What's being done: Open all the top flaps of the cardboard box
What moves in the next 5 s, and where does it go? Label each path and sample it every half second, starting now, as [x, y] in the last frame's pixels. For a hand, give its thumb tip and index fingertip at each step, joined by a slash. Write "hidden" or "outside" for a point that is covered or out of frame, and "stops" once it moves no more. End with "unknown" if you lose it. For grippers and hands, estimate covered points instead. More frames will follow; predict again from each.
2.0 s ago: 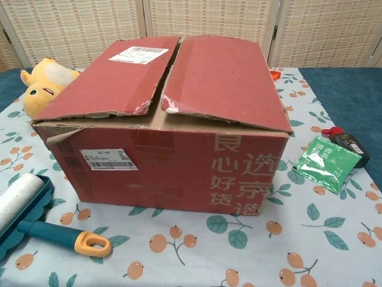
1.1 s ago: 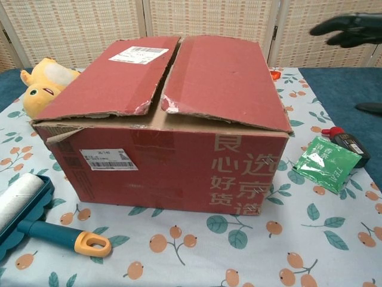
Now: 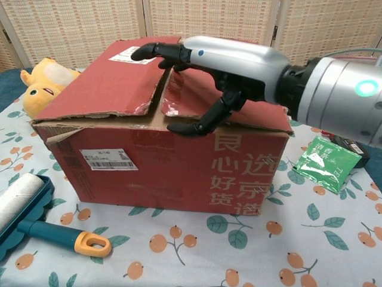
red cardboard box: [167, 122] [166, 119] [166, 118] [173, 118] stops
left robot hand: outside outside outside outside outside outside [4, 124]/[38, 54] [63, 132]/[90, 68] [113, 127]/[140, 74] [126, 112]/[150, 71] [130, 97]/[155, 42]
right robot hand: [168, 127]/[132, 57] [162, 124]/[127, 54] [164, 113]/[130, 45] [201, 70]/[175, 11] outside outside outside outside outside outside outside

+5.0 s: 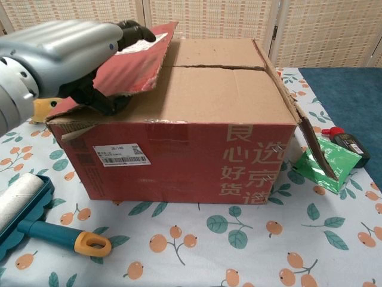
left robot hand: [130, 96]/[155, 39] [70, 37]/[100, 7] outside outside outside outside outside outside outside outside outside
right robot hand: outside outside outside outside [355, 55]/[326, 8] [262, 65]/[236, 24] [230, 69]/[205, 35] [221, 48]/[197, 22] [224, 2]/[200, 0] outside [211, 8]/[197, 0]

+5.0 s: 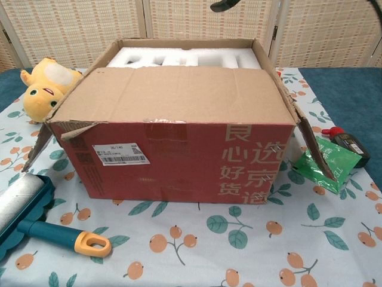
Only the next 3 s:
right robot hand: [211, 8]/[197, 0] [227, 0]/[228, 0] [217, 30]/[215, 18] [210, 29]/[208, 15] [201, 0]/[201, 0] outside [303, 45]/[261, 5]

